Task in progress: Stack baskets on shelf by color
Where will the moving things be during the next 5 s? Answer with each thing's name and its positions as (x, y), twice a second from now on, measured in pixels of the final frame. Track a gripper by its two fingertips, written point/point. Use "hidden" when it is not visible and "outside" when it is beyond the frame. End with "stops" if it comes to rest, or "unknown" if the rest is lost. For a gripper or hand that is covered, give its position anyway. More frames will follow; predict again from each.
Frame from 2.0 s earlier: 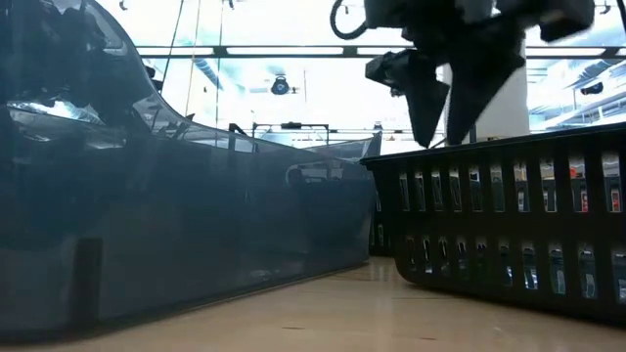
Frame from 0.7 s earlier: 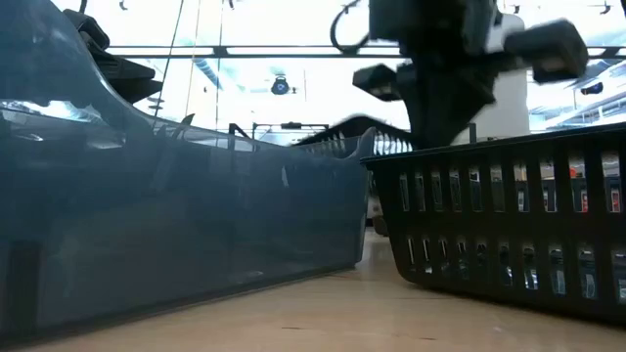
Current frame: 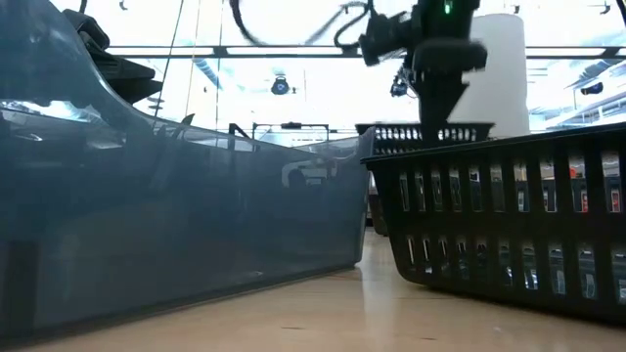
black slotted basket: (424, 152) (430, 175) (430, 181) (431, 190) (431, 201) (431, 207) stops
robot's right gripper: (427, 148)/(427, 148) (431, 170)/(431, 169) (429, 171)/(429, 170) (430, 173)/(431, 170) (429, 172)/(430, 169) (430, 172)/(431, 171) (431, 174)/(432, 172) (433, 133)/(432, 133) (426, 78)/(420, 89) (451, 58)/(434, 71) (463, 68)/(443, 87)

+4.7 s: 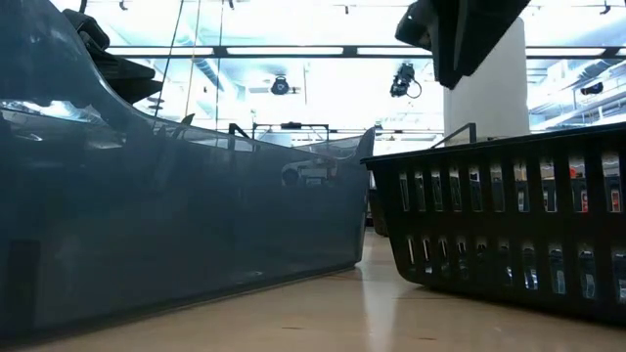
black slotted basket: (538, 221) (538, 221) (538, 221) (538, 221) (537, 200) (537, 179) (536, 158) (469, 110) (443, 153) (429, 189) (426, 198)
robot's right gripper: (465, 74)/(448, 88) (483, 80)/(454, 100) outside/(547, 66) outside/(613, 135) outside/(584, 213) outside outside (483, 106)/(482, 106) (446, 151)/(446, 150) (430, 187)/(431, 186) (382, 194)/(390, 192)

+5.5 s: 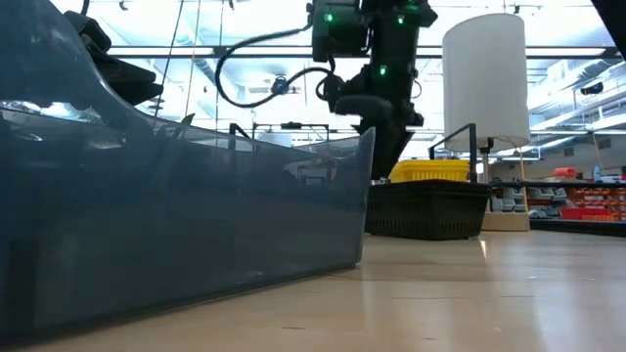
black slotted basket: (424, 210) (424, 210) (424, 210) (424, 210) (417, 197) (387, 165) (360, 152) (359, 179) (361, 181) stops
black slotted basket: (424, 206) (424, 206) (424, 206) (424, 206) (417, 193) (388, 160) (361, 148) (360, 176) stops
black slotted basket: (424, 215) (424, 215) (424, 215) (424, 215) (416, 201) (385, 170) (358, 155) (358, 182) (360, 184) stops
robot's right gripper: (375, 180)/(382, 179) (469, 154)/(456, 152) (487, 175)/(454, 168) (473, 210)/(452, 203) (471, 207)/(468, 206) (399, 144)/(398, 144) (362, 150)/(362, 149) (366, 175)/(365, 174) (372, 176)/(372, 174) (371, 177)/(372, 174) (364, 169)/(367, 166)

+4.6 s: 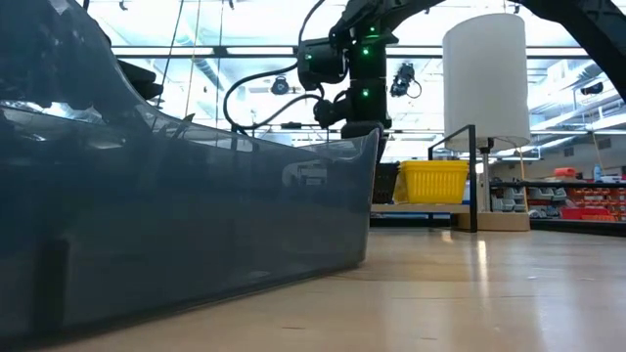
robot's right gripper: (370, 178)/(372, 175) (359, 159)/(362, 157) (291, 105)/(291, 113) (248, 105)/(251, 110) (247, 157)/(254, 154) (255, 164)/(263, 162) (281, 191)/(288, 190) (340, 192)/(346, 191) (396, 160)/(398, 158) (257, 46)/(257, 57) (171, 86)/(180, 99)

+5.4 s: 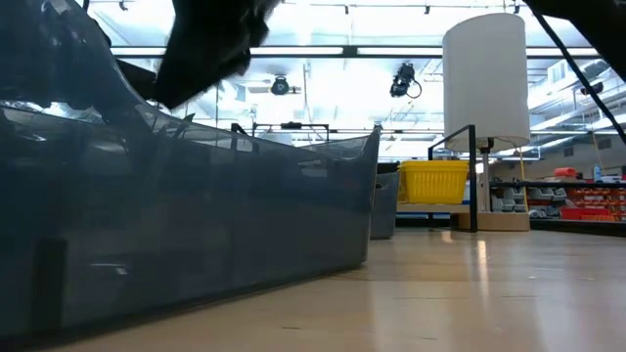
translucent gray bin: (153, 199) (153, 199) (152, 200) (176, 198) (270, 33) (298, 31) (317, 90) (314, 112) stops
robot's right gripper: (161, 93)/(168, 102) (173, 143)/(176, 145) (195, 183)/(195, 182) (225, 161)/(225, 161) outside (290, 30)/(290, 30) (307, 79)/(307, 79) (304, 100)/(304, 100) (298, 99)/(298, 99) (300, 128)/(300, 128) (303, 119)/(302, 119)

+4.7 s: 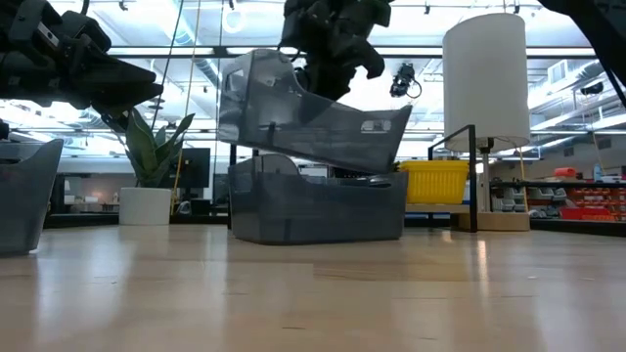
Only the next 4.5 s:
translucent gray bin: (311, 119) (314, 114) (321, 125) (324, 149) (335, 168) (338, 176) (338, 182) stops
translucent gray bin: (316, 203) (316, 203) (316, 203) (319, 203) (333, 204) (338, 205) stops
robot's right gripper: (301, 121)/(301, 121) (306, 122)/(305, 122) (314, 129)/(314, 129) (314, 140)/(314, 140) (322, 157)/(321, 157) (328, 163)/(324, 165) (320, 137)/(315, 141) (265, 88)/(273, 100) (247, 87)/(260, 100) (361, 126)/(368, 130)

